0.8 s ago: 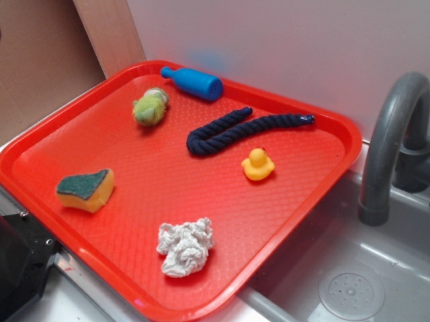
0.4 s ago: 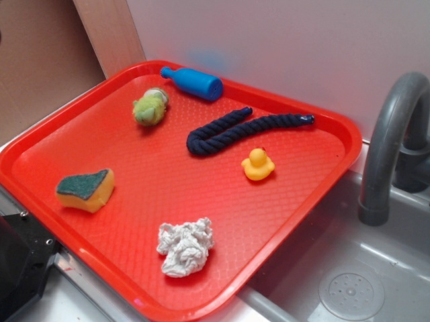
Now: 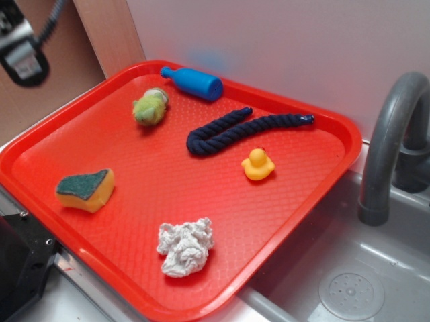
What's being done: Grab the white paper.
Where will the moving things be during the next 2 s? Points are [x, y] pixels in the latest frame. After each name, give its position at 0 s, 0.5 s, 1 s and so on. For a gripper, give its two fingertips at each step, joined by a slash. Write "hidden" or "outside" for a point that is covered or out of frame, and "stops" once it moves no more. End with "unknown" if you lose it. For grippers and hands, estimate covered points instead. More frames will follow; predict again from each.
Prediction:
crumpled white paper: [185, 247] [185, 247] [185, 247] [179, 234] [138, 166]
black robot gripper: [32, 79]/[13, 27] [102, 183]/[91, 123] [168, 268]/[165, 205] [180, 266]/[181, 213] [145, 190]/[138, 154]

